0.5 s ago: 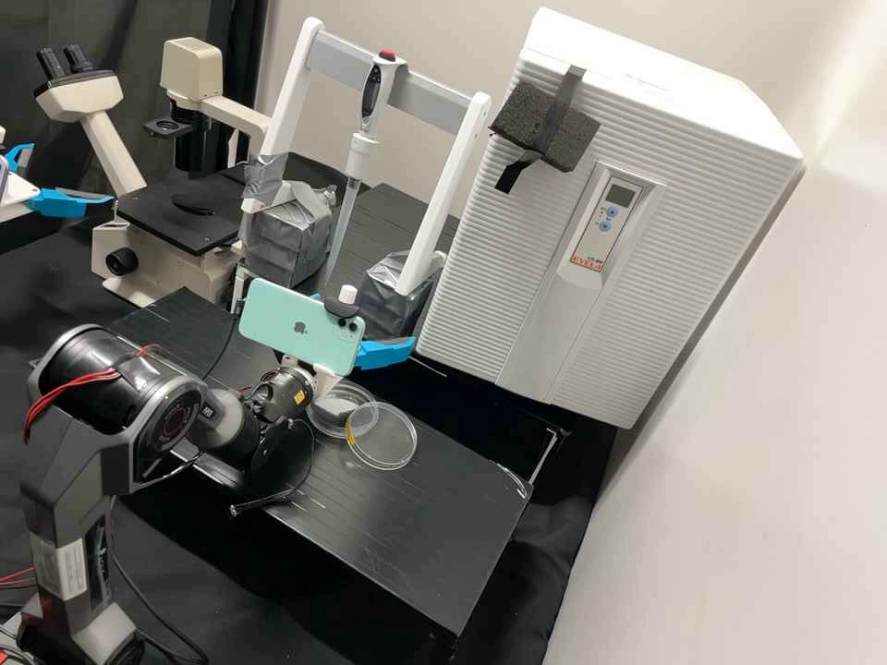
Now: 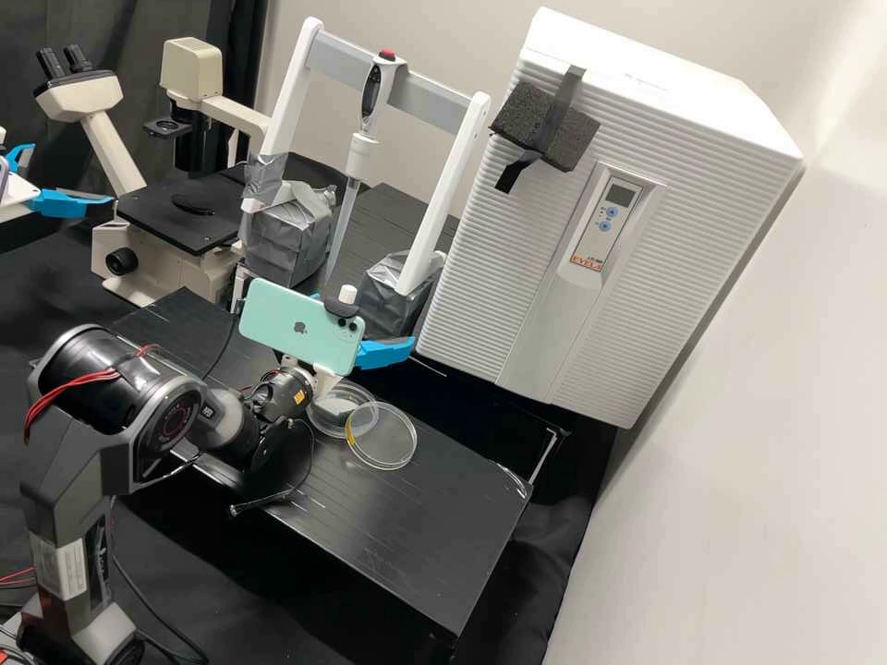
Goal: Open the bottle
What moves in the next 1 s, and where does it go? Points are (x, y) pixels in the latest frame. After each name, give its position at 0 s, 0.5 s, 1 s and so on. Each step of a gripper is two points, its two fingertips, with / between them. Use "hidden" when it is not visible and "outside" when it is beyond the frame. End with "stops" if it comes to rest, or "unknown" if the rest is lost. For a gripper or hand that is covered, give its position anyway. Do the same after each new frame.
robot's left gripper: (114, 206)/(29, 160) (135, 237)/(94, 175) (141, 263)/(120, 203)

